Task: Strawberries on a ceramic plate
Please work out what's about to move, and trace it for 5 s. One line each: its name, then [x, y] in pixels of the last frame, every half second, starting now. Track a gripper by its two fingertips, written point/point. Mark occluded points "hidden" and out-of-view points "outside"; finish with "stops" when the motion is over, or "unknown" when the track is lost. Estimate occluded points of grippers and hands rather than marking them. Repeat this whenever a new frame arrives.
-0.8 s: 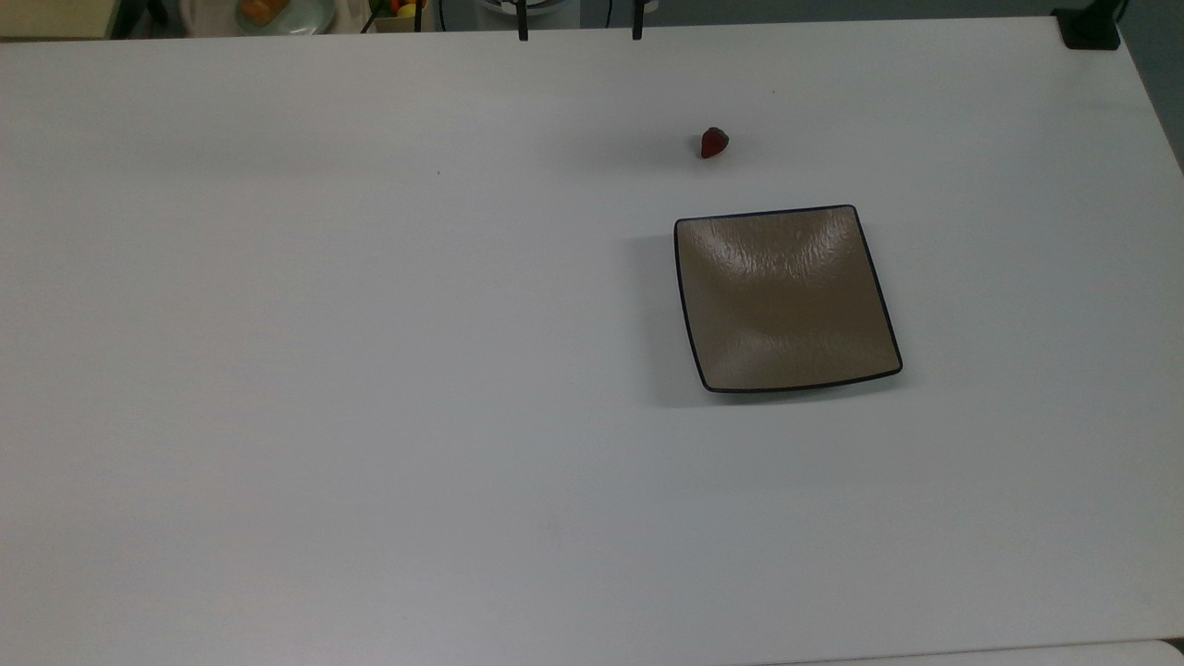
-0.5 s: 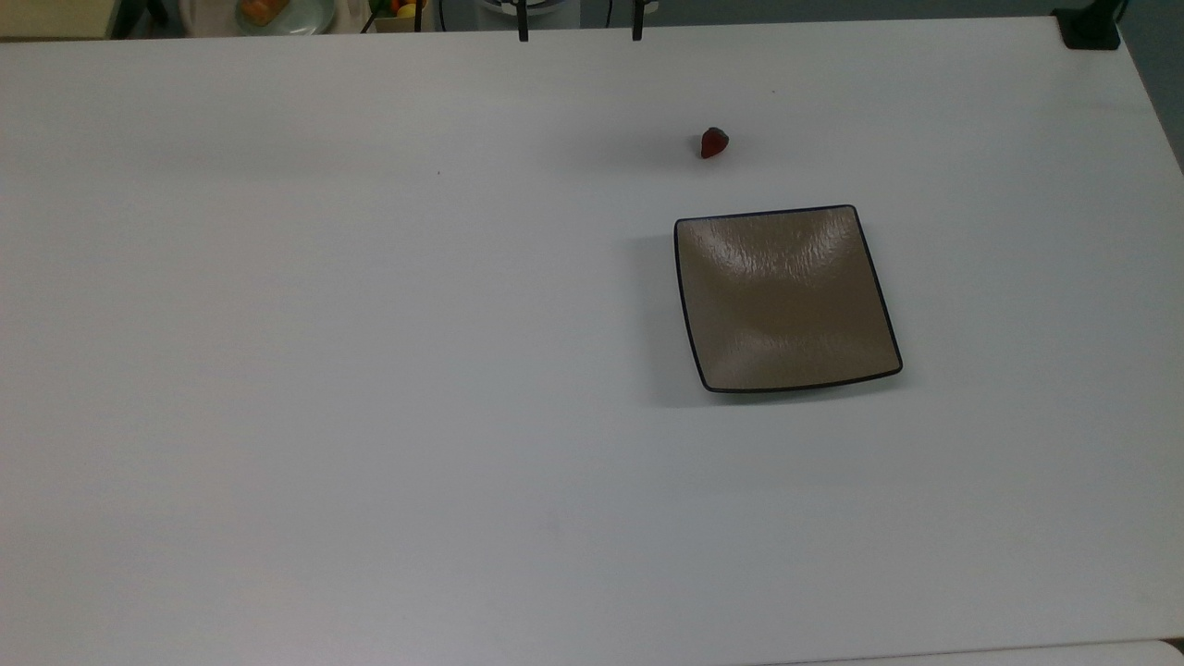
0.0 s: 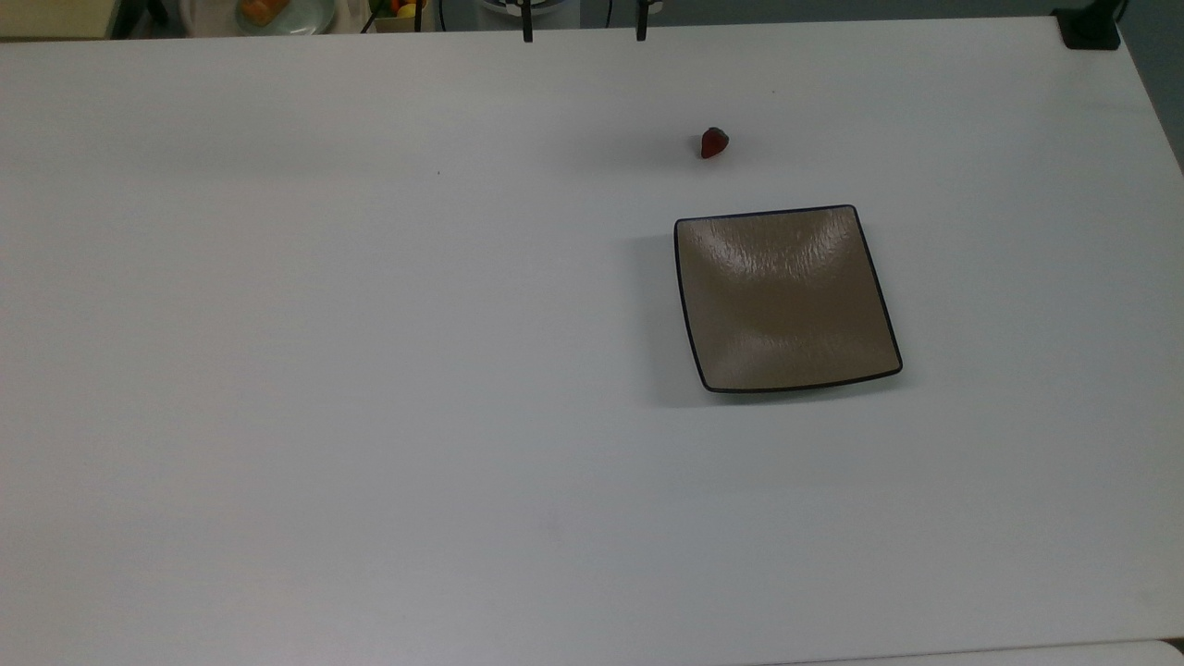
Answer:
red strawberry: [714, 142] [714, 142] [714, 142] [714, 142] [714, 142] [714, 142] [714, 142] [712, 142] [712, 144] [718, 144] [701, 122]
black two-finger gripper: [529, 41]/[640, 39] [584, 52]/[691, 43] [606, 73]/[699, 46] [628, 75]/[707, 34] [644, 93]/[718, 58] [658, 114]/[728, 84] [664, 142]/[733, 115] [678, 157]/[733, 135] [696, 157]/[728, 142] [707, 157]/[735, 144] [688, 135]/[722, 122]

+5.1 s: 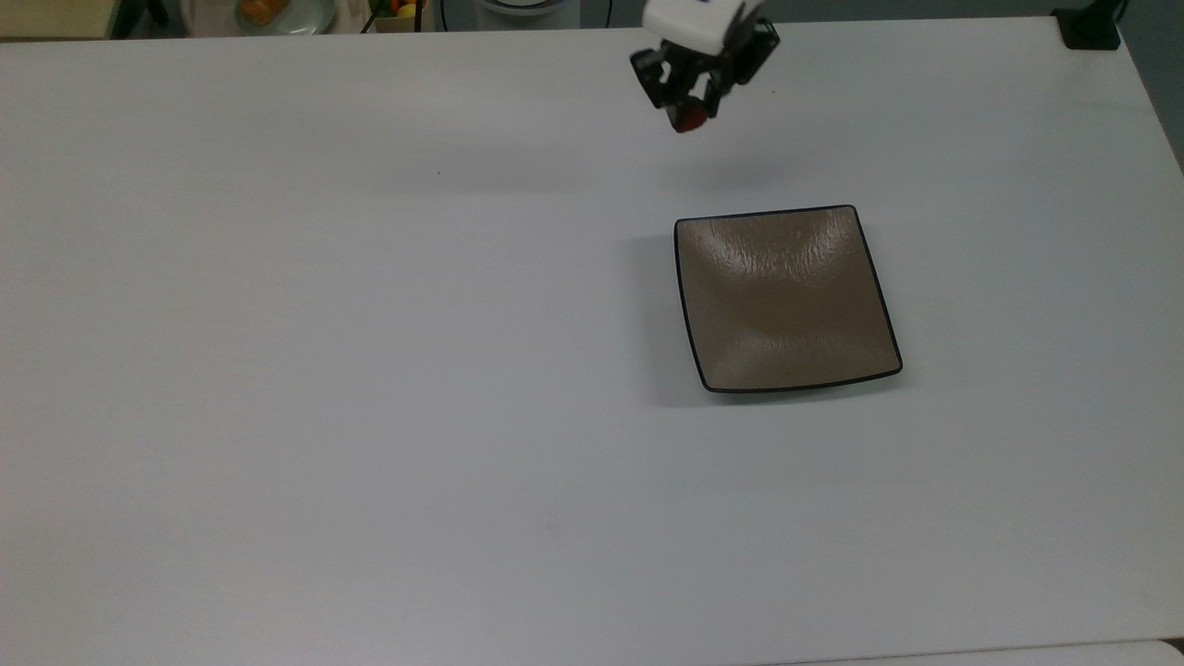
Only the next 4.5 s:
red strawberry: [690, 115] [625, 88] [641, 98] [720, 196] [770, 270] [788, 302] [789, 315] stops
black two-finger gripper: [677, 128]/[712, 115] [608, 99]/[649, 91] [625, 109]/[667, 100] [703, 207]/[744, 194] [756, 281]/[794, 268] [775, 312]/[811, 299] [764, 317]/[830, 292] [760, 295]/[848, 261] [680, 176]/[782, 146] [556, 75]/[666, 60]

